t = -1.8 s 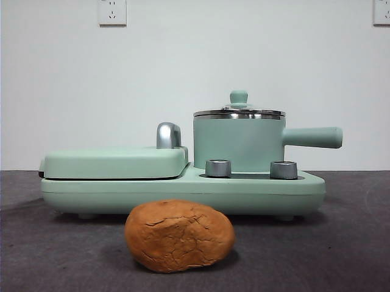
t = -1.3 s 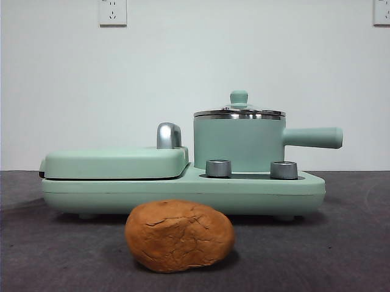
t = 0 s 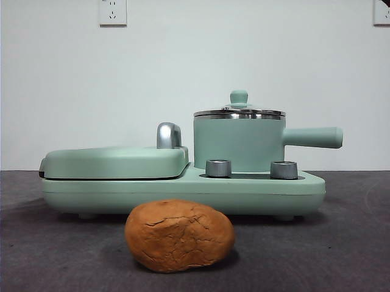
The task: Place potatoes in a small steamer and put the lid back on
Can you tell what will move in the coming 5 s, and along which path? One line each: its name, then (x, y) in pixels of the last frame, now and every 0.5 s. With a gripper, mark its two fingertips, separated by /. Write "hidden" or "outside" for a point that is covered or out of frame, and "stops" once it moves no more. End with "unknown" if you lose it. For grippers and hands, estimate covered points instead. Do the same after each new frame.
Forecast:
glass lid with green knob: (239, 108) (239, 108) (239, 108) (239, 108) (239, 108) (239, 108) (238, 105) (212, 65) (154, 32) (82, 38) (61, 32)
left gripper: outside (101, 4)/(125, 0) (172, 40)/(197, 26) (222, 67)/(248, 55) (230, 98)/(258, 91) (240, 102)/(254, 101) (240, 99)/(253, 97) (214, 53)/(229, 51) (154, 25)/(169, 20) (85, 31)/(102, 27) (59, 20)/(77, 16)
right gripper: outside outside outside outside outside outside outside outside outside (319, 14)/(325, 39) (236, 86)/(243, 102)

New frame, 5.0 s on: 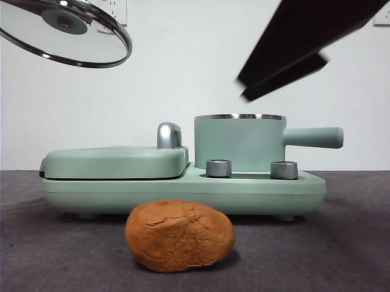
brown potato: (180, 235) (180, 235) (178, 237) (208, 174) (267, 59) (248, 66) (239, 106) hidden hidden hidden hidden
glass lid with green knob: (61, 32) (58, 33) (58, 33) (58, 33) (58, 33) (58, 33) (58, 33) (58, 33) (69, 34) (106, 42) (205, 77)
left gripper: (59, 20)/(77, 16) (56, 21)/(74, 17) (56, 21)/(74, 17) (56, 21)/(74, 17) (56, 21)/(74, 17) (56, 21)/(74, 17) (56, 21)/(74, 17) (56, 21)/(74, 17) (69, 25)/(87, 20) (109, 35)/(126, 30) (206, 67)/(223, 62)
right gripper: (239, 82)/(245, 99) (189, 173)/(207, 170) (178, 230)/(198, 217) (206, 178)/(229, 167) (257, 56)/(285, 54) (238, 64)/(264, 62) (230, 113)/(254, 110) (231, 108)/(258, 109) outside outside outside

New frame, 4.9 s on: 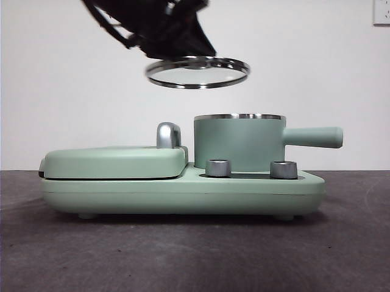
glass lid with green knob: (197, 70) (235, 102) (240, 106) stops
left gripper: (199, 59)/(216, 54) (235, 95)/(249, 92) (242, 101)/(256, 98) (232, 103)/(260, 101) (186, 81)/(206, 68) (75, 94)/(101, 84) (20, 102)/(37, 94) (21, 99)/(26, 92) outside outside outside
right gripper: outside outside outside outside outside (364, 96)/(389, 100) (350, 103)/(371, 106) (350, 100)/(357, 103) stops

